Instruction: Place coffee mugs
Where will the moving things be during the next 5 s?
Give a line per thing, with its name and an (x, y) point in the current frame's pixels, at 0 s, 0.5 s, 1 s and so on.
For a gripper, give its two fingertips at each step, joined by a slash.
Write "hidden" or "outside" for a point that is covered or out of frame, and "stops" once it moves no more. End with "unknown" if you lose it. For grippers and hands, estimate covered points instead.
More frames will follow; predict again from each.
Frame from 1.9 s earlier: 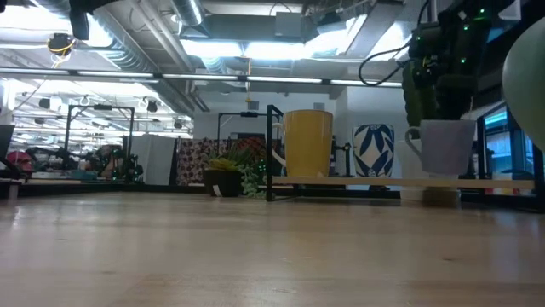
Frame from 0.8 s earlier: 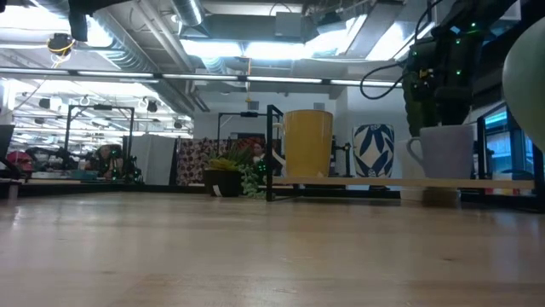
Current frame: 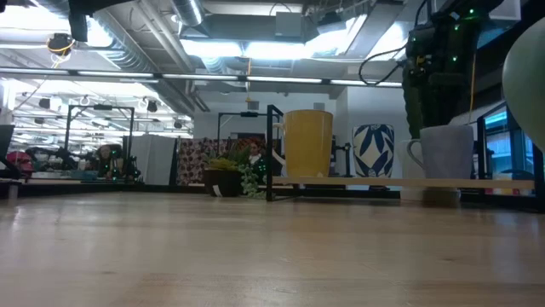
white mug: hidden hidden hidden hidden hidden hidden hidden hidden (542, 128) (503, 128) (467, 134)
robot's right gripper: (444, 108)/(446, 109) (495, 30)/(494, 39) outside outside outside outside outside outside outside (506, 70)/(506, 70) (464, 95)/(464, 95)

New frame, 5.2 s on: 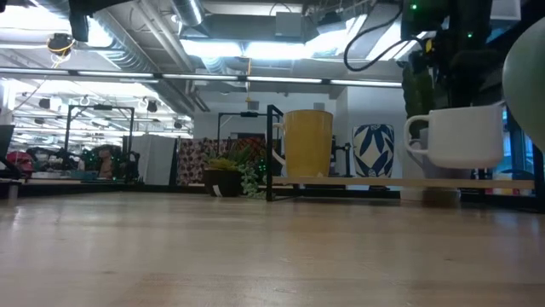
white mug: (461, 137) (462, 149) stops
robot's right gripper: (461, 97)/(461, 97) (462, 112)/(462, 112) (461, 114)/(461, 114) (458, 115)/(458, 115) (459, 114)/(457, 115) (450, 78)/(448, 81) outside outside outside outside outside

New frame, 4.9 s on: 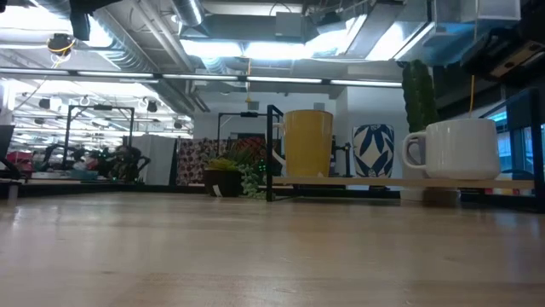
green mug: hidden (473, 92) (434, 95) (381, 117) (381, 132) (377, 144) (376, 147) stops
robot's right gripper: outside (459, 41)/(459, 41) (441, 53)/(441, 53) (401, 80)/(401, 80) (398, 97)/(398, 97) (391, 109)/(391, 109) (391, 114)/(391, 114) (389, 114)/(390, 114) (390, 114)/(390, 115) (387, 114)/(391, 115) (385, 104)/(392, 107)

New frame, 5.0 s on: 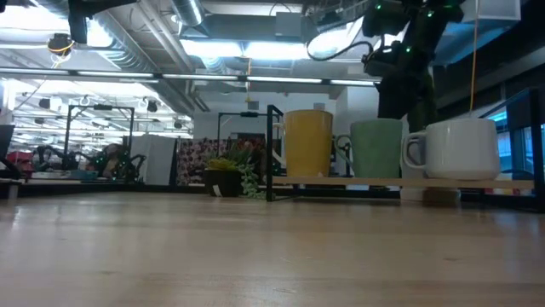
robot's left gripper: outside outside outside outside outside outside outside (117, 54)/(103, 35) (89, 40)/(65, 15) (72, 34)/(42, 6) (97, 51)/(74, 29)
robot's right gripper: (385, 104)/(392, 107) (389, 46)/(393, 54) outside outside outside outside outside outside outside outside outside

